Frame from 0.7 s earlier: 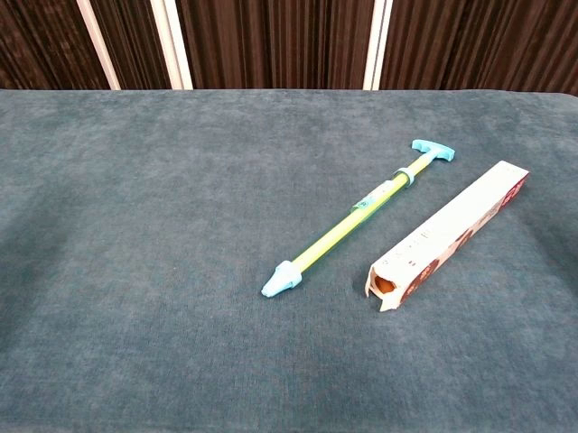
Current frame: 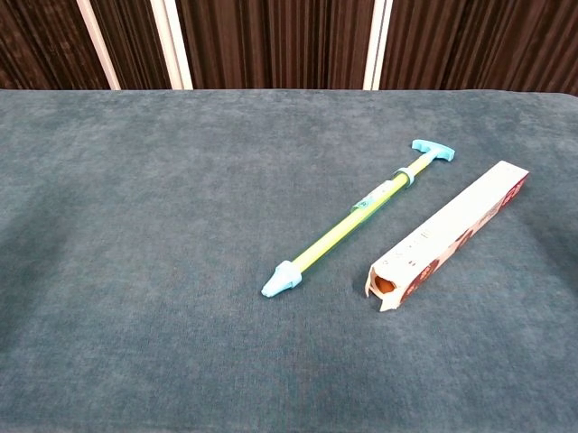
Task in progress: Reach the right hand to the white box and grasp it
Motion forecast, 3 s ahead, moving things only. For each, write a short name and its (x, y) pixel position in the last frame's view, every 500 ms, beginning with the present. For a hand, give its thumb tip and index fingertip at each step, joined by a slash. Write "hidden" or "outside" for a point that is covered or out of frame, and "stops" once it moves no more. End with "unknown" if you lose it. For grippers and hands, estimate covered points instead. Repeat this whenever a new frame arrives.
long white cardboard box: (449, 234) (449, 234) (449, 234) (449, 234) (448, 234) (443, 229) (431, 210)
right robot hand: outside outside (522, 226)/(446, 133) (497, 242)/(425, 165) (467, 251)/(414, 202) (447, 245)/(415, 215) (435, 225)/(406, 186)

